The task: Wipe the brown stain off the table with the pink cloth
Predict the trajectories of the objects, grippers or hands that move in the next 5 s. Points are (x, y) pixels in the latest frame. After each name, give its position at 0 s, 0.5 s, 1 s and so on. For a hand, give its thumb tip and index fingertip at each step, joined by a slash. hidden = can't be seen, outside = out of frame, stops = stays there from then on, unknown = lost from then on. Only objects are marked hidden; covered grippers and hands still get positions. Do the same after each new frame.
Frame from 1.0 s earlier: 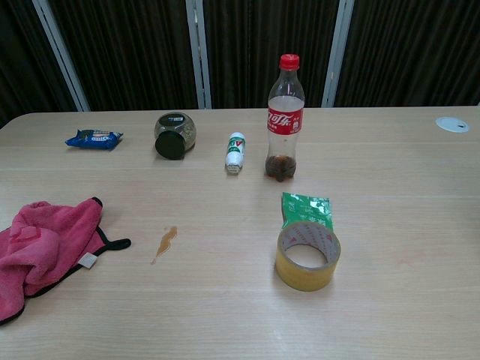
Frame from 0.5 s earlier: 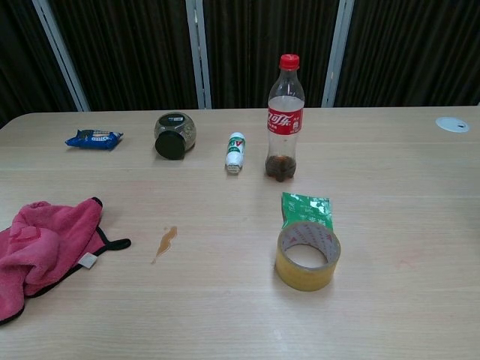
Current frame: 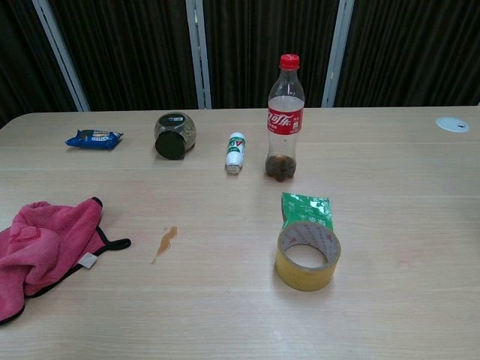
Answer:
pink cloth: (47, 249) (47, 249) (47, 249) (48, 245) (48, 242) (51, 240) (70, 231) (123, 221) (167, 249) (145, 225) (96, 203)
robot hand: outside (0, 259)/(12, 178) (29, 274)/(62, 191) (21, 255)/(51, 178) (19, 252)/(42, 206) (22, 248)/(39, 217) (50, 232)/(57, 206) (105, 218)/(114, 190) (158, 251)/(166, 220) (135, 224)/(140, 198) (83, 200)/(88, 177)

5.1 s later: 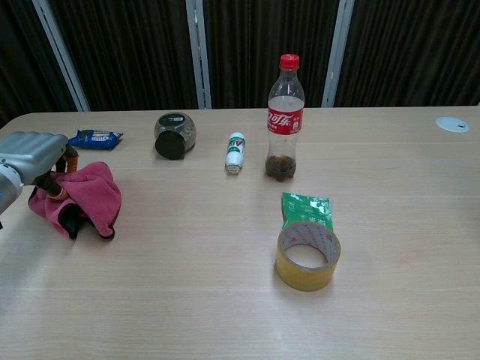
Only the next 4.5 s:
pink cloth: (79, 200) (122, 219) (179, 244) (180, 242) (118, 200) (67, 176) (59, 193) (60, 208) (57, 212) (57, 212)
robot hand: (67, 196)/(71, 173) (125, 220)/(131, 194) (184, 246)/(189, 218) (180, 242)/(185, 215) (107, 195)/(110, 171) (47, 163)/(51, 139) (32, 182)/(52, 130) (22, 198)/(53, 128) (6, 202)/(37, 128) outside

